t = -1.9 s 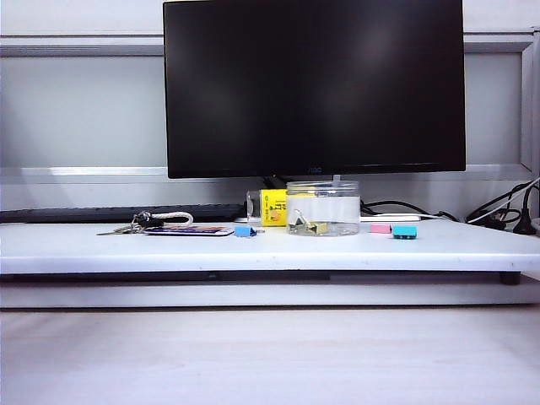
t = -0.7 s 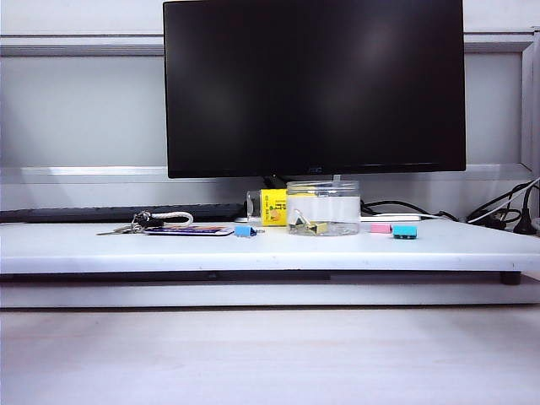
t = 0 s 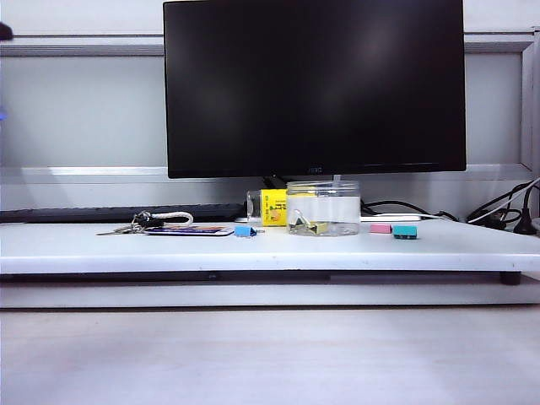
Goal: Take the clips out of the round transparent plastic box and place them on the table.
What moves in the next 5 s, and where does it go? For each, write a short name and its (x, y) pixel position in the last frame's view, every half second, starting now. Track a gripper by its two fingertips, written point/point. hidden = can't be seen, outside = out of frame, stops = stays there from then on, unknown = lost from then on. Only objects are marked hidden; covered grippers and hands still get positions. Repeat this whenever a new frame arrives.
yellow binder clip: (321, 229) (321, 229) (321, 229) (321, 229) (321, 229) (321, 229) (321, 229) (329, 229) (332, 230) stops
robot's left gripper: outside outside/(10, 110) outside (39, 151)/(76, 113) (185, 101)/(219, 73) (175, 108)/(213, 88) (174, 110)/(213, 90) (174, 110)/(213, 90) (174, 110)/(214, 87) (168, 125)/(208, 101) (163, 132)/(204, 109)
robot's right gripper: outside (344, 79)/(353, 86) (311, 132)/(320, 136) (314, 160)/(323, 163) (313, 174)/(322, 177) (303, 192)/(315, 196) (298, 194)/(309, 199) (298, 201)/(310, 205) (310, 177)/(326, 183) (303, 190)/(320, 197) (302, 211)/(320, 217)

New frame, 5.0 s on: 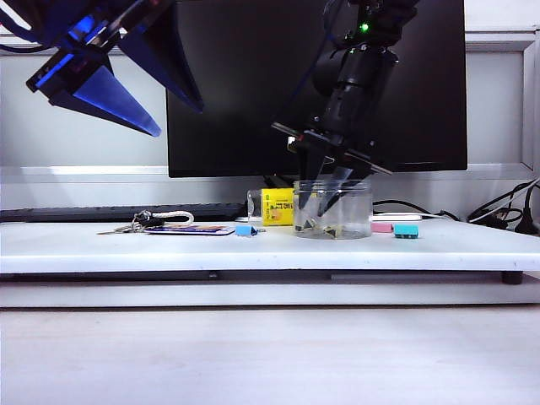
round transparent plastic box: (332, 209) (332, 209) (332, 209) (332, 209) (332, 209) (337, 210) (345, 210) (345, 210) (343, 210) (336, 209) (336, 209)
yellow binder clip: (327, 230) (329, 225) (329, 222) (327, 221) (327, 221) (328, 221) (330, 220) (331, 220) (328, 206) (324, 172) (349, 152)
yellow binder clip: (333, 231) (333, 231) (333, 231) (333, 231) (333, 231) (337, 231) (344, 232) (345, 232) (342, 232) (337, 231) (337, 231)
robot's right gripper: (301, 210)/(319, 216) (305, 212)/(317, 216) (312, 214)/(315, 215) (310, 203)/(321, 206) (326, 205)/(342, 208) (317, 203)/(336, 208) (320, 220)/(340, 224) (325, 222)/(337, 224) (325, 218)/(336, 220) (315, 171)/(326, 174) (343, 149)/(354, 152)

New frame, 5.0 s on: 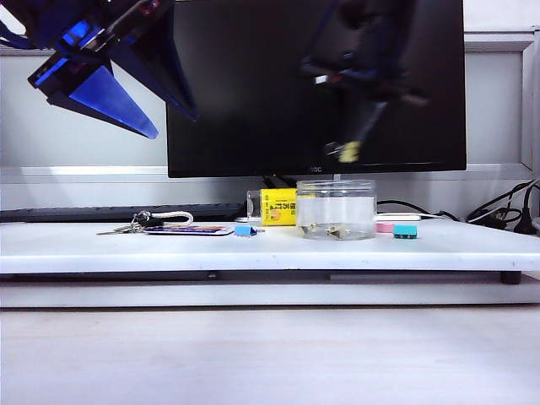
round transparent plastic box: (336, 209) (336, 209) (336, 209) (336, 209) (336, 209) (336, 209) (336, 209) (348, 210) (348, 210) (351, 210) (357, 209)
yellow binder clip: (348, 152) (408, 181) (412, 208) (424, 226) stops
yellow binder clip: (310, 229) (310, 229) (310, 229) (310, 229) (310, 229) (310, 229) (310, 229) (321, 230) (321, 230) (324, 230) (331, 230)
yellow binder clip: (337, 231) (337, 231) (337, 231) (337, 231) (337, 231) (337, 231) (337, 231) (349, 232) (349, 232) (352, 232) (358, 231)
robot's left gripper: (159, 135)/(198, 117) (159, 135)/(197, 117) (159, 135)/(197, 117) (159, 135)/(197, 117) (161, 132)/(199, 115) (156, 139)/(194, 122) (154, 143)/(193, 124) (153, 147)/(192, 127) (156, 149)/(194, 126) stops
robot's right gripper: (342, 150)/(353, 153) (402, 176)/(414, 177) (405, 206)/(417, 207) (403, 207)/(427, 208) (355, 154)/(376, 162) (316, 173)/(338, 180) (309, 188)/(332, 197) (332, 209)/(353, 213) (323, 207)/(346, 212) (322, 223)/(341, 225) (338, 232)/(352, 230)

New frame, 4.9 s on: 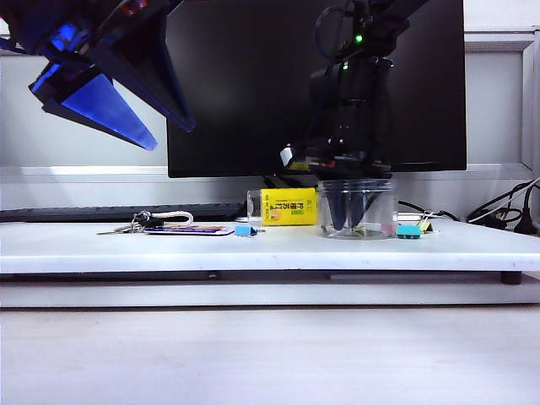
yellow binder clip: (330, 230) (333, 230) (333, 229) (331, 189) (361, 152) (387, 174) (399, 201) (421, 218) (429, 225) stops
robot's left gripper: (158, 147)/(193, 128) (159, 146)/(193, 128) (161, 143)/(195, 125) (161, 143)/(195, 125) (161, 143)/(195, 125) (161, 144)/(196, 124) (161, 144)/(196, 124) (162, 142)/(197, 123) (162, 142)/(197, 123) (173, 135)/(207, 112) (184, 133)/(215, 100)
robot's right gripper: (338, 230)/(351, 229) (343, 234)/(348, 233) (344, 234)/(346, 233) (340, 194)/(343, 194) (360, 147)/(362, 147) (414, 166)/(417, 166) (407, 205)/(410, 205) (413, 205)/(420, 204) (404, 179)/(417, 178) (338, 151)/(350, 155) (334, 178)/(344, 180)

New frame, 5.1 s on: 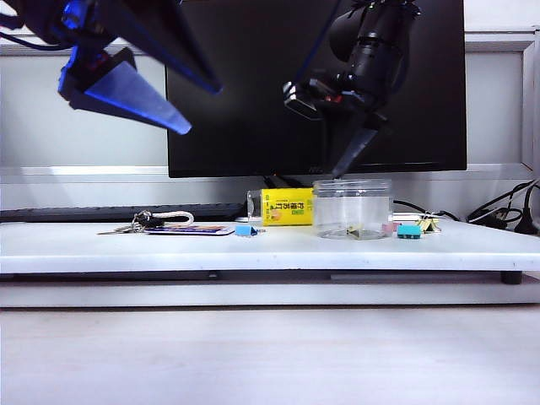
round transparent plastic box: (352, 209) (352, 209) (352, 209) (354, 209) (354, 209) (354, 209) (354, 210) (356, 211) (364, 211) (363, 210) (357, 209)
yellow binder clip: (354, 230) (354, 230) (354, 230) (354, 230) (354, 230) (354, 230) (356, 231) (359, 232) (369, 232) (369, 231) (364, 230)
teal binder clip: (408, 232) (408, 232) (408, 232) (408, 232) (408, 232) (408, 232) (408, 232) (410, 232) (421, 232) stops
robot's left gripper: (190, 129)/(220, 91) (191, 129)/(219, 89) (195, 126)/(221, 83) (197, 123)/(223, 79) (212, 96)/(241, 59) (217, 114)/(247, 81) (215, 118)/(245, 84) stops
robot's right gripper: (327, 175)/(336, 178) (339, 169)/(348, 172) (345, 125)/(354, 130) (357, 150)/(365, 151) (353, 179)/(359, 177) (345, 192)/(350, 191) (348, 208)/(353, 208) (350, 220)/(355, 219) (353, 233)/(358, 233) (359, 234)/(360, 234) (334, 187)/(335, 187)

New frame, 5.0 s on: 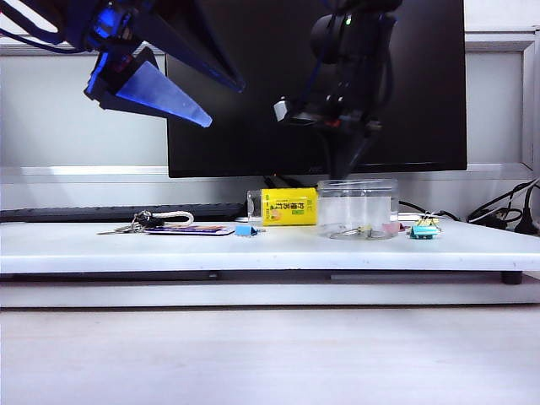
robot's left gripper: (213, 121)/(244, 87) (221, 119)/(248, 76) (233, 100)/(258, 55) (233, 101)/(258, 54) (233, 101)/(259, 53) (235, 98)/(260, 48) (234, 100)/(260, 49) (232, 105)/(257, 53) (232, 104)/(257, 53) (229, 110)/(255, 57) (226, 114)/(253, 60)
robot's right gripper: (333, 188)/(334, 187) (342, 190)/(343, 190) (345, 160)/(346, 160) (342, 144)/(343, 144) (346, 165)/(348, 166) (350, 179)/(353, 180) (349, 198)/(353, 198) (348, 213)/(354, 214) (352, 214)/(360, 214) (341, 212)/(355, 214) (338, 212)/(352, 214)

